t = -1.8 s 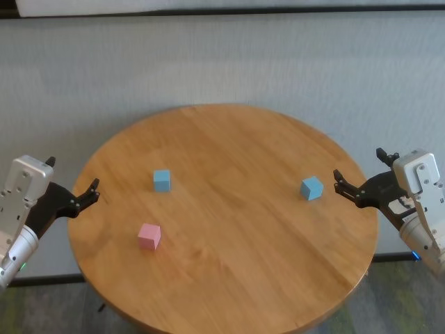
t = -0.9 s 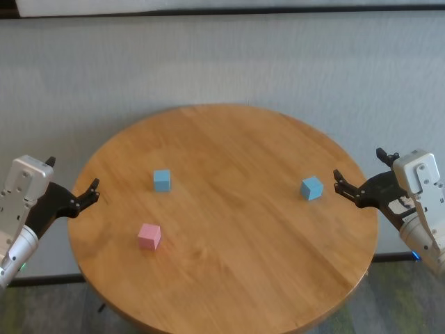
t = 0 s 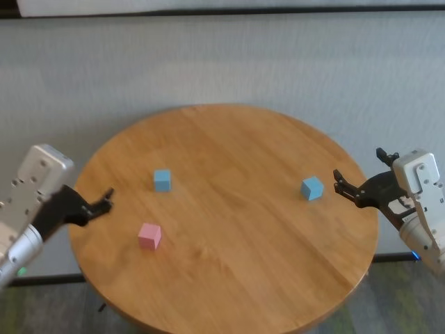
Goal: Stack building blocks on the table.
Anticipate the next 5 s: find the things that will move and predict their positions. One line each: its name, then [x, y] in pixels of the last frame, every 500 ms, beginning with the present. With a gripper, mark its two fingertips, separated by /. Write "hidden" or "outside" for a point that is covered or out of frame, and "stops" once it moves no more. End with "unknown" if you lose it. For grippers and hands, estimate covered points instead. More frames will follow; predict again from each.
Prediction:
robot's left gripper: [72, 167]/[111, 193] [103, 181]/[141, 209] [114, 190]/[152, 215] [121, 197]/[158, 222] [124, 203]/[160, 227] [122, 207]/[157, 229] [128, 212]/[163, 234] [134, 219]/[168, 241] [135, 225]/[169, 246] stops

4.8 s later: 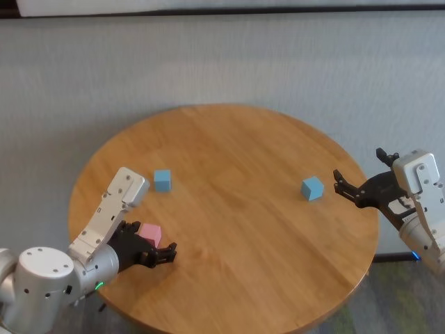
pink cube: [149, 237] [149, 237] [149, 237] [150, 237] [151, 237] [156, 235] [170, 212] [197, 199] [216, 190] [221, 192] [225, 198]
robot's left gripper: [135, 227]/[169, 246] [135, 226]/[169, 246] [136, 227]/[169, 246] [136, 228]/[168, 247] [141, 230]/[165, 244] [147, 225]/[163, 235] [166, 202]/[179, 212] [195, 185]/[207, 196] [210, 180]/[222, 191] [218, 182]/[229, 194] [218, 189]/[229, 201]

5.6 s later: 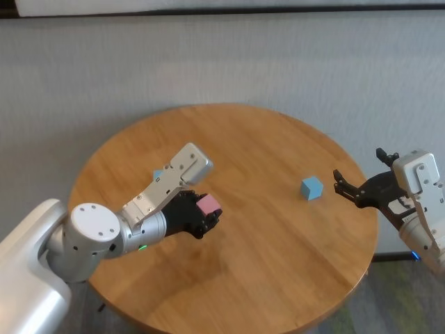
pink cube: [209, 207] [214, 202] [213, 207] [215, 214] [219, 220] stops
robot's left gripper: [208, 195]/[219, 206] [212, 192]/[222, 203] [210, 197]/[221, 208] [213, 205]/[223, 216] [217, 211]/[226, 222] [216, 207]/[229, 222] [200, 182]/[222, 205] [169, 166]/[197, 193] [154, 169]/[184, 196] stops
robot's right gripper: [334, 174]/[373, 154] [334, 174]/[373, 154] [334, 174]/[373, 154] [334, 174]/[373, 154] [334, 174]/[373, 154] [334, 174]/[373, 154] [334, 174]/[373, 154] [334, 174]/[373, 154] [331, 177]/[369, 157] [326, 181]/[363, 164] [313, 188]/[348, 172]

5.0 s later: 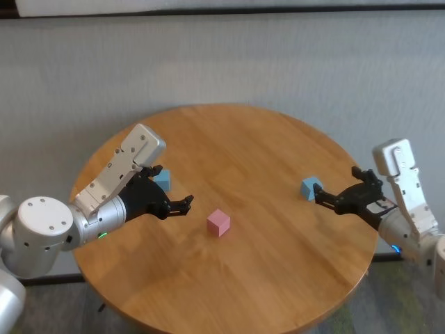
blue cube: [311, 189] [311, 189] [311, 189] [311, 189] [311, 189] [311, 189] [313, 188] [315, 187] [317, 187] [304, 179] [283, 183]
robot's right gripper: [313, 188]/[348, 172] [303, 189]/[337, 174] [297, 187]/[330, 175] [290, 186]/[323, 175] [289, 185]/[322, 174] [289, 186]/[322, 175] [290, 188]/[322, 177] [296, 186]/[324, 178] [303, 184]/[320, 179] [296, 179]/[308, 175] [268, 184]/[279, 177]

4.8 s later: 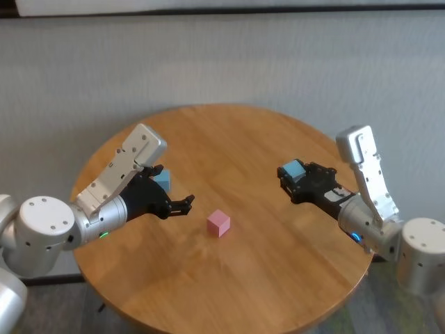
blue cube: [294, 173] [266, 198] [239, 207] [237, 208] [236, 210] [234, 212] [231, 215] [227, 215] [224, 213] [220, 213] [218, 213]
robot's right gripper: [282, 178]/[293, 173] [247, 198]/[258, 189] [225, 211]/[234, 201] [221, 211]/[231, 201] [220, 214]/[230, 204] [218, 217]/[228, 207] [214, 219]/[224, 210] [211, 219]/[221, 209] [208, 217]/[218, 207] [205, 217]/[215, 208] [203, 217]/[213, 208]

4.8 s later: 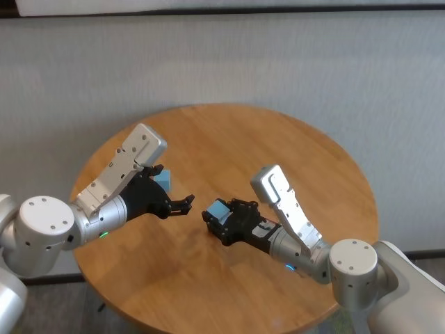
robot's left gripper: [159, 168]/[188, 195] [159, 168]/[188, 195] [159, 168]/[188, 195] [159, 168]/[188, 195] [159, 168]/[188, 195] [159, 168]/[188, 195] [159, 168]/[188, 195] [159, 168]/[188, 195] [158, 165]/[188, 193] [147, 163]/[179, 189] [129, 172]/[163, 192]
robot's right gripper: [203, 217]/[213, 208] [203, 216]/[213, 207] [204, 215]/[214, 206] [203, 215]/[215, 204] [203, 208]/[223, 190] [220, 184]/[249, 164] [266, 161]/[298, 144] [303, 154]/[337, 138] [307, 153]/[342, 137] stops

